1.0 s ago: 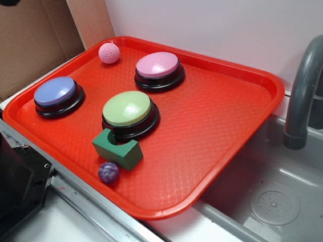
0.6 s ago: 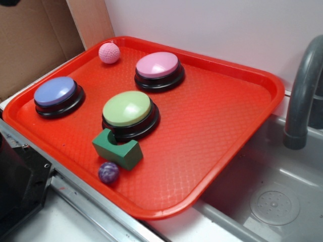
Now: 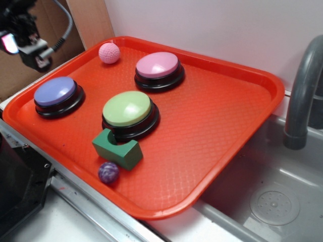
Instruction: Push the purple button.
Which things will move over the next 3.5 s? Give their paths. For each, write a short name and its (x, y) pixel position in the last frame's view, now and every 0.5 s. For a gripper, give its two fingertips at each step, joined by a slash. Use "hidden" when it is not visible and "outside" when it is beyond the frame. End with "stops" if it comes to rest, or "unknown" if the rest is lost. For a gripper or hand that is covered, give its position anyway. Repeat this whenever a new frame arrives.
purple button with black base: (59, 97) (59, 97) (59, 97) (57, 100) (51, 111) stops
robot's right gripper: (14, 54)/(41, 67) (22, 67)/(43, 78) (26, 68)/(49, 77) (45, 83)/(73, 87) (53, 94)/(80, 98) (30, 69)/(58, 75) (23, 69)/(51, 76) (20, 64)/(48, 71)

